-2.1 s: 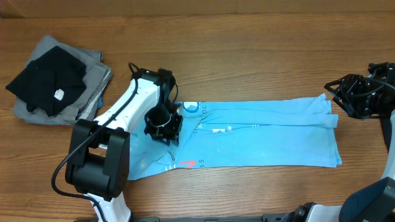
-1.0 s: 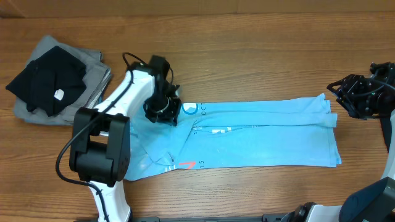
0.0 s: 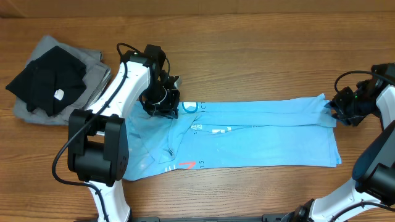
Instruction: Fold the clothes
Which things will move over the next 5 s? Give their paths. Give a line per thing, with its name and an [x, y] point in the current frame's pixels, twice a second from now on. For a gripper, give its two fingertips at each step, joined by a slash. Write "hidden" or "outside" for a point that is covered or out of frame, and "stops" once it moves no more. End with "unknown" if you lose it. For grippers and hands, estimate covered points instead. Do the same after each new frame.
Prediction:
robot's left gripper: [175, 117]/[178, 117] [175, 116]/[178, 116] [175, 116]/[178, 116] [175, 116]/[178, 116] [174, 116]/[179, 116] [177, 117]/[185, 117] [170, 113]/[180, 114] [178, 122]/[178, 122] [181, 119]/[182, 119] [176, 117]/[187, 120] [182, 120]/[182, 120]
robot's right gripper: [325, 106]/[333, 115] [324, 116]/[329, 121] [326, 110]/[333, 117] [325, 120]/[325, 121] stops

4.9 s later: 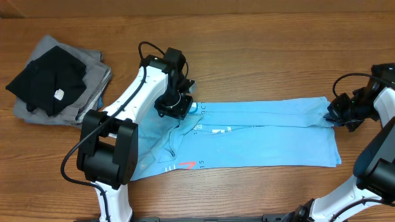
light blue t-shirt: [226, 135] [226, 135] [226, 135] [226, 135] [225, 136] [225, 136] [225, 136] [225, 136] [222, 137] [212, 136] [209, 136]
robot's left gripper: [183, 118]/[183, 118] [191, 137]/[191, 137] [197, 156]/[197, 156] [188, 162]/[189, 162] [179, 163]/[179, 163] [171, 159]/[171, 159] [170, 158]/[172, 158] [144, 120]/[152, 120] [144, 122]/[144, 122] [125, 127]/[126, 127] [124, 127]/[124, 127]
robot's right gripper: [325, 117]/[326, 118] [326, 117]/[326, 118] [328, 118]/[328, 118] [326, 115]/[332, 123] [324, 110]/[330, 118] [331, 128]/[331, 128] [332, 123]/[341, 134] [331, 84]/[337, 95] [312, 85]/[320, 94] [317, 90]/[326, 100] [302, 115]/[304, 117]

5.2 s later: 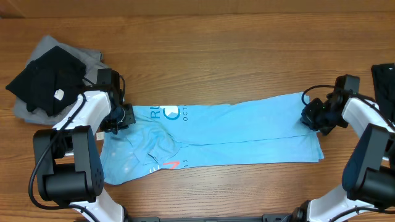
robot's left gripper: [124, 127]/[124, 126] [127, 124]/[132, 123] [127, 92]/[138, 89] [143, 126]/[150, 125] [150, 151]/[158, 149] [152, 154]/[158, 152] [152, 153]/[159, 151] [155, 156]/[155, 156] [141, 155]/[141, 155] [122, 157]/[128, 156] [148, 136]/[156, 136]
robot's right gripper: [303, 121]/[304, 122] [322, 125]/[323, 128] [323, 95]/[325, 99] [256, 110]/[263, 112] [277, 108]/[283, 111] stops

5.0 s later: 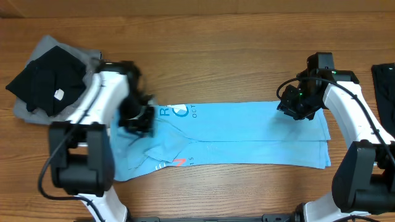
robot's left gripper: [148, 136]/[156, 136] [178, 142]/[185, 146] [173, 149]/[181, 155] [174, 158]/[174, 158] [185, 152]/[185, 152] [191, 153]/[198, 159] [153, 136]/[162, 137] [141, 150]/[141, 150] [137, 154]/[137, 154] stops
robot's right gripper: [278, 109]/[284, 112] [278, 110]/[285, 113] [277, 109]/[285, 113] [277, 109]/[285, 113] [277, 109]/[285, 113] [277, 108]/[285, 112] [277, 108]/[285, 112] [281, 102]/[289, 107] [293, 119]/[295, 120] [325, 112]/[326, 115] [313, 97]/[320, 105]

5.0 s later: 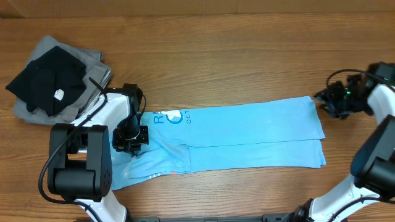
light blue t-shirt: [212, 140] [212, 140] [212, 140] [213, 139] [215, 134] [238, 133] [239, 134] [223, 129] [217, 127] stops
robot's left gripper: [135, 154]/[136, 154] [135, 154]/[135, 154] [131, 155]/[136, 154] [132, 134]/[145, 132] [132, 128]/[147, 125] [147, 122]/[153, 121] [158, 121]/[158, 121] [131, 106]/[138, 103] [129, 92]/[141, 87] [126, 94]/[142, 90] [109, 104]/[131, 97]
robot's right gripper: [313, 97]/[320, 105] [315, 103]/[316, 103] [321, 99]/[321, 99] [291, 114]/[291, 114] [294, 103]/[295, 104] [320, 111]/[321, 113] [336, 103]/[337, 106] [320, 101]/[322, 105] [299, 117]/[301, 119] [309, 107]/[311, 110] [315, 87]/[320, 96]

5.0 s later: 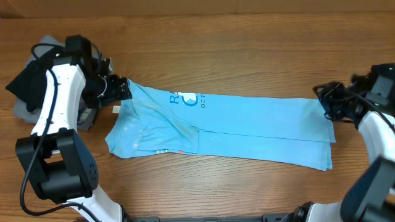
robot's left gripper: [109, 104]/[131, 97] [107, 115]/[130, 109] [113, 116]/[134, 111] [121, 111]/[137, 108] [130, 114]/[145, 110] [125, 123]/[146, 116] [112, 103]/[136, 96] [111, 102]/[136, 96] [111, 103]/[136, 97] [112, 106]/[136, 99] [112, 107]/[136, 100]
robot's right gripper: [315, 87]/[320, 96] [312, 91]/[318, 101] [310, 98]/[317, 107] [310, 99]/[317, 109] [318, 102]/[329, 115] [334, 117]/[345, 133] [321, 124]/[331, 136] [319, 132]/[323, 136] [329, 127]/[330, 127] [319, 128]/[320, 128] [287, 130]/[287, 130]

